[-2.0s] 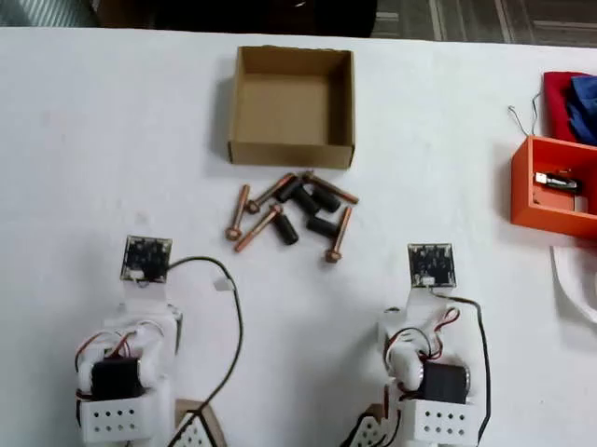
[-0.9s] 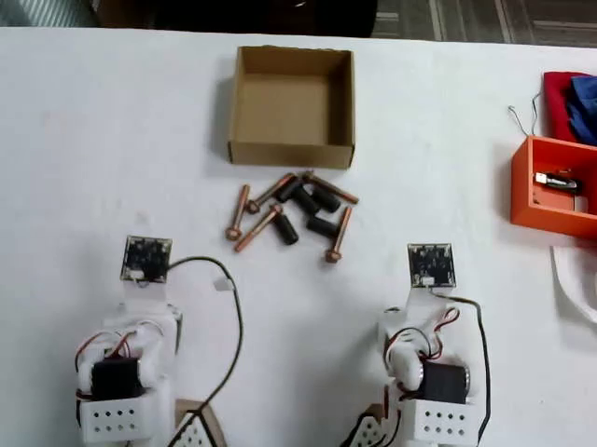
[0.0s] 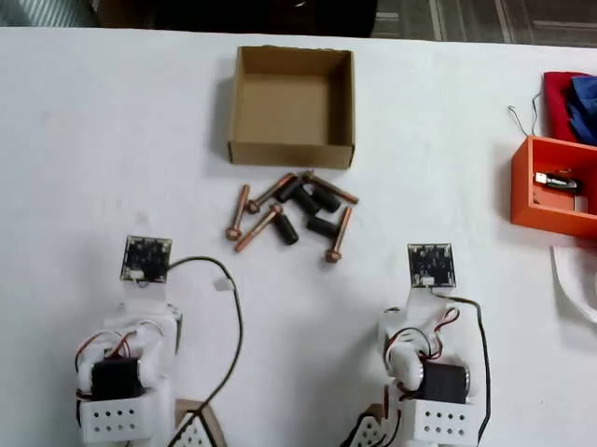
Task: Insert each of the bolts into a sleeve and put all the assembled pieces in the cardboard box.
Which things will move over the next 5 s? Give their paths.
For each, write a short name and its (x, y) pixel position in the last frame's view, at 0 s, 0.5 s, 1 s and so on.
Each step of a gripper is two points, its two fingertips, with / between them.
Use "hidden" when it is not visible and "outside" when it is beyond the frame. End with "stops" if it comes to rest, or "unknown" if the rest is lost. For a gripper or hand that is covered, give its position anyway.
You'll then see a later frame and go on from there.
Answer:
right gripper: (402, 315)/(412, 315) (402, 315)/(412, 315) (402, 315)/(412, 315) (402, 315)/(413, 315) (403, 315)/(413, 315) (407, 288)/(423, 286) (415, 243)/(441, 239) (413, 205)/(446, 198) (375, 197)/(402, 184) (331, 221)/(351, 201) (325, 234)/(339, 211)

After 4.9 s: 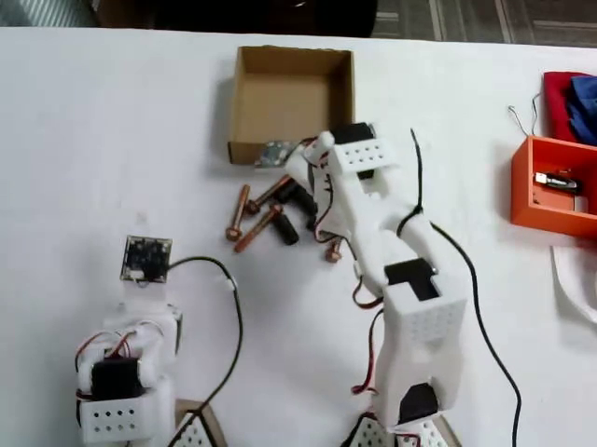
left gripper: (152, 316)/(161, 317) (152, 316)/(161, 317) (152, 316)/(161, 317) (152, 316)/(161, 317) (152, 316)/(161, 317) (152, 316)/(161, 317) (152, 316)/(161, 316) (153, 313)/(162, 314) (109, 260)/(118, 260) (61, 173)/(84, 170) (134, 183)/(165, 185)
right gripper: (326, 233)/(341, 210) (319, 237)/(330, 214) (319, 236)/(328, 217) (319, 234)/(326, 219) (321, 230)/(330, 215) (348, 216)/(362, 203) (403, 281)/(417, 267) (396, 294)/(410, 281) (393, 302)/(407, 289) stops

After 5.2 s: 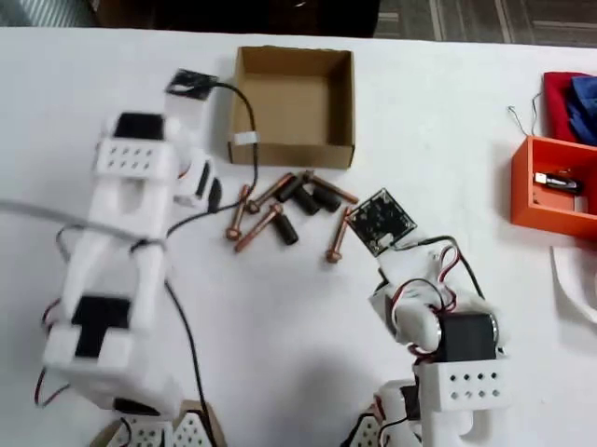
copper bolt: (239, 213) (238, 212) (237, 210) (227, 216) (205, 236) (182, 255) (173, 255) (173, 245) (173, 246) stops
left gripper: (185, 205)/(214, 211) (205, 217)/(227, 224) (215, 221)/(230, 226) (211, 228)/(220, 234) (188, 240)/(193, 250) (164, 252)/(166, 265) (149, 252)/(152, 256) (142, 247)/(151, 236) (144, 250)/(159, 238) (146, 254)/(168, 240) (151, 251)/(176, 238)

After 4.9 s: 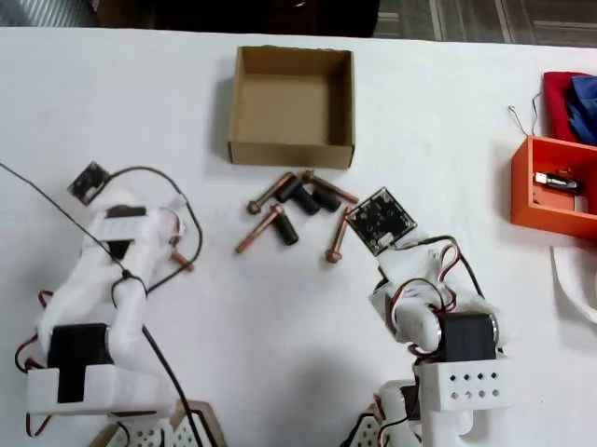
copper bolt: (171, 250) (170, 245) (203, 270) (203, 270) (203, 270) (196, 267) (205, 270) (207, 261) (202, 216) (180, 196) (173, 206)
left gripper: (151, 253)/(175, 238) (159, 248)/(185, 242) (191, 263)/(218, 273) (194, 272)/(221, 283) (196, 253)/(223, 263) (195, 259)/(212, 266) (209, 264)/(231, 276) (210, 252)/(221, 260) (202, 209)/(214, 216) (176, 192)/(190, 193) (164, 198)/(181, 199)
right gripper: (393, 302)/(407, 289) (393, 302)/(407, 289) (393, 302)/(407, 289) (393, 302)/(407, 289) (393, 302)/(407, 289) (393, 302)/(407, 289) (393, 302)/(407, 289) (392, 298)/(406, 285) (386, 282)/(402, 270) (376, 269)/(393, 260) (359, 253)/(377, 246)

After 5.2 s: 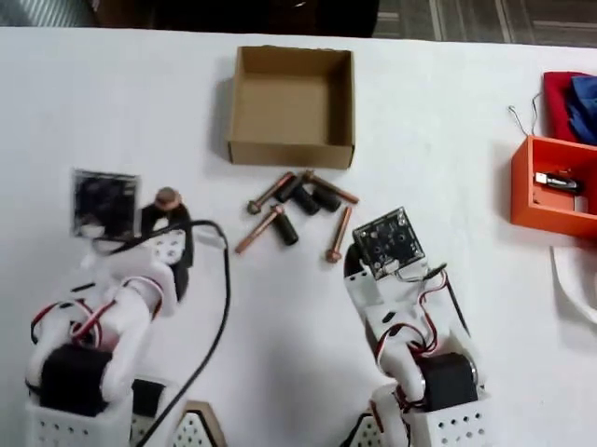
copper bolt: (171, 210) (205, 148) (262, 144) (300, 154) (316, 162) (308, 167) (314, 172) (318, 178) (319, 187) (323, 190) (324, 192)
black sleeve: (362, 252) (330, 211) (320, 203) (321, 201) (322, 201) (322, 201) (322, 201) hidden hidden hidden (323, 203)
left gripper: (160, 200)/(178, 201) (187, 136)/(207, 133) (246, 128)/(267, 128) (288, 134)/(309, 136) (309, 137)/(330, 143) (299, 142)/(321, 150) (307, 149)/(328, 158) (310, 158)/(331, 167) (312, 171)/(332, 181) (314, 173)/(366, 194) (300, 156)/(349, 173)
right gripper: (353, 247)/(370, 240) (319, 208)/(340, 201) (309, 205)/(332, 195) stops

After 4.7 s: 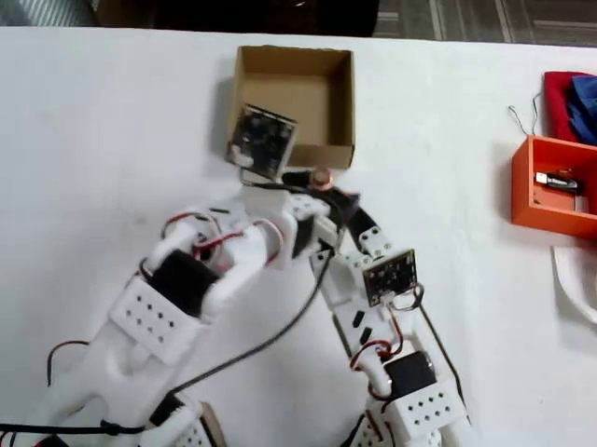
copper bolt: (321, 190) (326, 193) (355, 179) (364, 130) (353, 102) (343, 102) (335, 109) (331, 115) hidden hidden hidden
black sleeve: hidden (323, 203) (353, 188) (363, 134) hidden hidden hidden hidden hidden hidden hidden
left gripper: (312, 173)/(360, 195) (293, 145)/(342, 158) (142, 180)/(186, 180) (84, 238)/(120, 236) (91, 279)/(122, 279) (99, 287)/(130, 286) stops
right gripper: (311, 204)/(332, 194) (312, 204)/(334, 193) (342, 182)/(365, 177) (355, 131)/(376, 129) (346, 102)/(365, 101) (335, 103)/(354, 102) (328, 110)/(346, 109) (322, 116)/(342, 115) (319, 118)/(341, 116) (316, 119)/(340, 117) (317, 109)/(343, 106)

